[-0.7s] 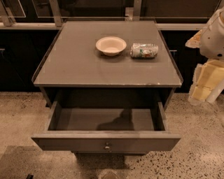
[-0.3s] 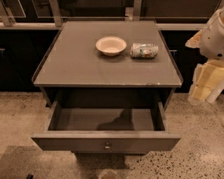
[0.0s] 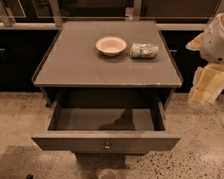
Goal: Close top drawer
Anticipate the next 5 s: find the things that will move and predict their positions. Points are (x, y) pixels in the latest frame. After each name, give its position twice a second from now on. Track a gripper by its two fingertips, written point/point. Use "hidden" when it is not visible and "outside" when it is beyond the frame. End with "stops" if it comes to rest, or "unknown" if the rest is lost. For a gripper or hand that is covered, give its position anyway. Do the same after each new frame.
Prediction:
gray wooden drawer: (107, 124) (107, 124) (107, 124) (107, 124) (107, 124) (107, 124) (107, 124) (107, 120) (107, 116) (108, 114) (108, 109)
robot gripper with yellow fingers: (187, 47)/(194, 104) (185, 79)/(184, 131) (184, 102)/(177, 147) (181, 119)/(173, 149) (175, 137)/(172, 149) (171, 153)/(171, 157) (164, 152)/(164, 155) (156, 145)/(156, 149) (151, 139)/(150, 142) (145, 132)/(145, 135) (139, 125)/(139, 128)

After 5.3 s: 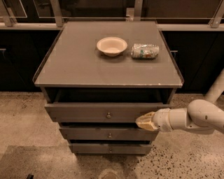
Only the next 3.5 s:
robot gripper with yellow fingers: (136, 120)/(136, 123) (132, 115)/(132, 118) (129, 110)/(129, 113) (141, 119)/(141, 121) (150, 128)/(150, 130) (149, 127)/(149, 130) (154, 122)/(148, 137) (159, 116)/(147, 145)

